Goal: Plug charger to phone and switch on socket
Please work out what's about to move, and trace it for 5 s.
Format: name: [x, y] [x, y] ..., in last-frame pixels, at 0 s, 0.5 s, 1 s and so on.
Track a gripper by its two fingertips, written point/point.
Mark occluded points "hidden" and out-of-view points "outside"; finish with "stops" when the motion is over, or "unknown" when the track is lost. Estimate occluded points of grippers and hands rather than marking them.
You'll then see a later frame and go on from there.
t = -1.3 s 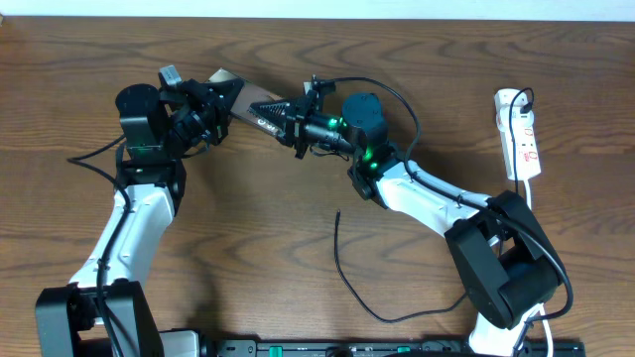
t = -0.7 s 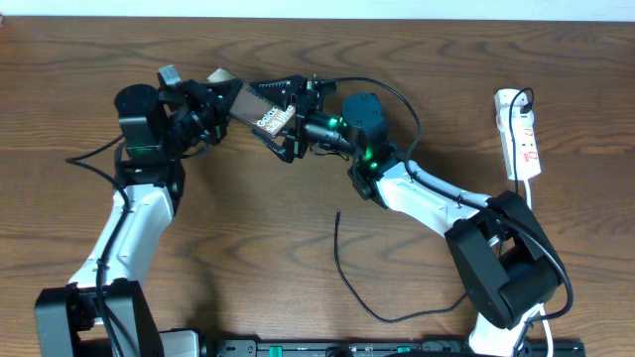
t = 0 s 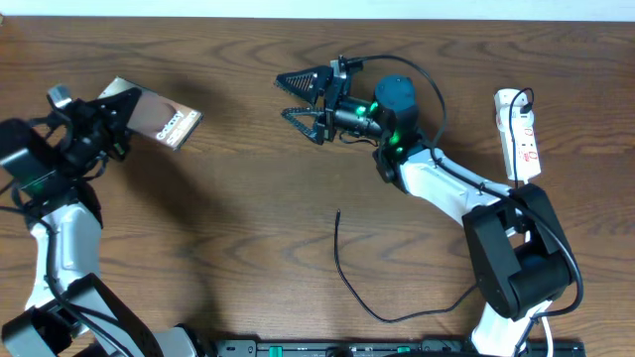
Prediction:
Galaxy smartphone: [151, 113] [154, 120] [157, 128] [161, 135] stops
robot's left gripper: [139, 93]/[139, 92] [152, 104]/[152, 103] [156, 108]/[155, 107] stops
robot's right gripper: [278, 83]/[283, 113] [288, 104]/[323, 131] [321, 146]/[366, 161] [307, 196]/[352, 201] [306, 200]/[352, 205] [313, 213]/[358, 219] [308, 224]/[352, 227] [317, 223]/[351, 225] [325, 223]/[344, 224] stops

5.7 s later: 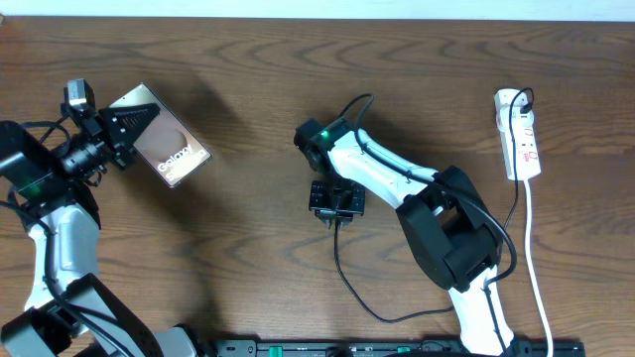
Galaxy smartphone: [161, 135] [161, 135] [161, 135] [161, 135] [162, 135] [167, 135] [178, 135] [184, 135] [186, 135] stops
black charger cable: [452, 306] [452, 306] [452, 306] [449, 302] [432, 280] [419, 263] [412, 254] [408, 249] [406, 247] stops
robot's left gripper: [158, 110]/[157, 109] [158, 110]/[157, 109] [158, 110]/[157, 109] [158, 110]/[157, 109] [158, 110]/[157, 109] [177, 109]/[176, 108] [185, 109]/[184, 108] [185, 109]/[184, 108] [192, 109]/[192, 109] stops
robot's right gripper: [331, 225]/[339, 226] [334, 225]/[336, 225] [335, 225]/[335, 225] [334, 221]/[334, 221] [291, 192]/[291, 192] [250, 204]/[250, 204] [241, 203]/[241, 203] [236, 206]/[236, 206] [229, 203]/[229, 203] [228, 202]/[228, 202] [231, 197]/[231, 197]

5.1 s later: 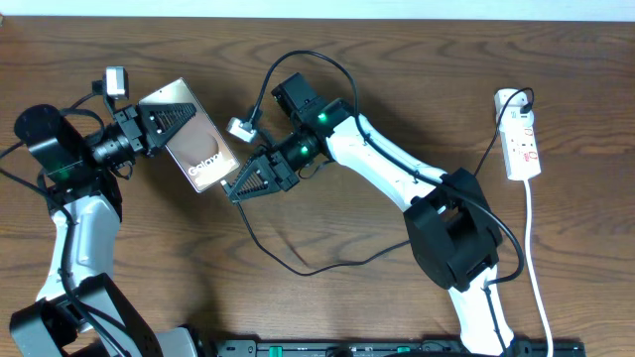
Galaxy smartphone: [189, 135] [189, 135] [189, 135] [189, 134] [188, 132] [187, 130] [187, 129] [187, 128] [189, 130] [194, 135] [200, 150]
robot's right gripper: [231, 197]/[231, 197] [230, 196]/[230, 196] [230, 196]/[230, 196] [229, 195]/[229, 195] [227, 192]/[227, 192] [227, 191]/[227, 191] [226, 186]/[226, 186] [229, 183]/[228, 182] [229, 182]/[228, 181] [230, 184]/[226, 179] [233, 181]/[229, 174]

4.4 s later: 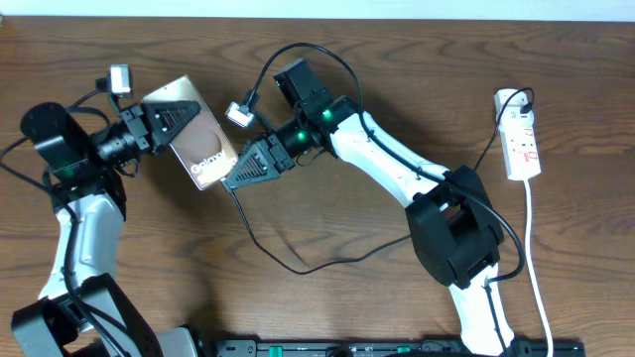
Galaxy smartphone: [192, 132] [199, 147] [205, 162] [208, 185] [206, 208] [201, 220] [201, 223] [200, 225] [203, 223] [206, 220] [208, 217]
black charger cable: [404, 239] [407, 246] [410, 254] [415, 264] [418, 272] stops
robot's left gripper: [199, 107]/[199, 107] [202, 110]/[202, 109] [212, 135]/[212, 135] [209, 165]/[209, 164] [192, 198]/[192, 197] [189, 209]/[190, 208] [188, 213]/[188, 211] [186, 217]/[188, 211] [184, 218]/[189, 207] stops
robot's right gripper: [230, 183]/[227, 179] [231, 184]/[227, 177] [254, 155]/[250, 150] [260, 149]/[256, 145] stops

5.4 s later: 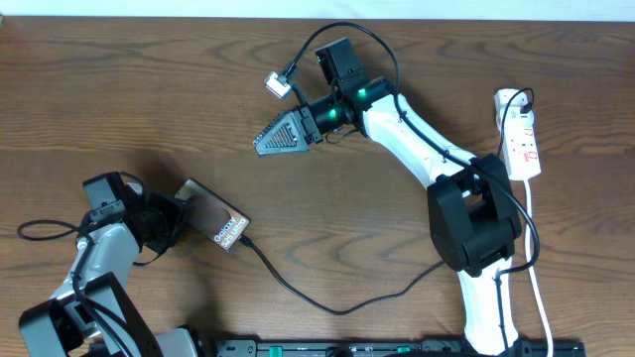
robot's left gripper: [183, 222]/[190, 205] [182, 219]/[197, 187] [186, 164]/[204, 151] [186, 133]/[203, 120] [210, 121]/[247, 102] [195, 110]/[241, 93] [194, 115]/[239, 97] [194, 115]/[239, 97] stops
robot's right gripper: [258, 149]/[257, 145] [258, 149]/[257, 146] [256, 150]/[273, 148] [315, 95]/[358, 90] [490, 27]/[544, 42] [597, 59]/outside [551, 101]/[582, 126] [543, 101]/[576, 121] [522, 98]/[557, 111] [507, 110]/[538, 125] [502, 109]/[532, 124]

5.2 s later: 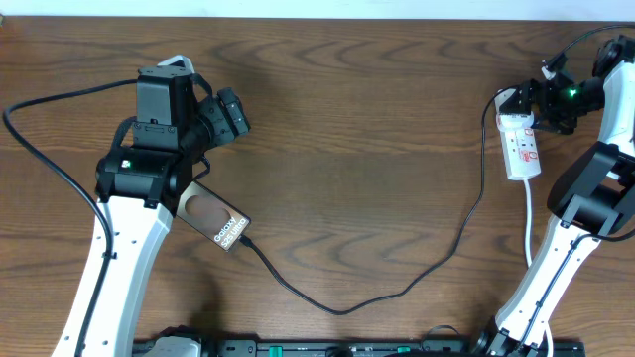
robot's left gripper: [194, 120]/[239, 102] [194, 120]/[239, 102] [194, 120]/[239, 102] [194, 121]/[239, 103] [194, 123]/[239, 105] [194, 123]/[239, 105] [194, 123]/[239, 106] [194, 123]/[239, 106] [194, 123]/[239, 106] [183, 128]/[229, 112] [170, 176]/[218, 174]
robot's right gripper: [502, 110]/[531, 125] [501, 110]/[531, 126] [498, 114]/[527, 130] [503, 116]/[529, 131] [523, 116]/[550, 132] [544, 101]/[582, 121] [587, 60]/outside stops

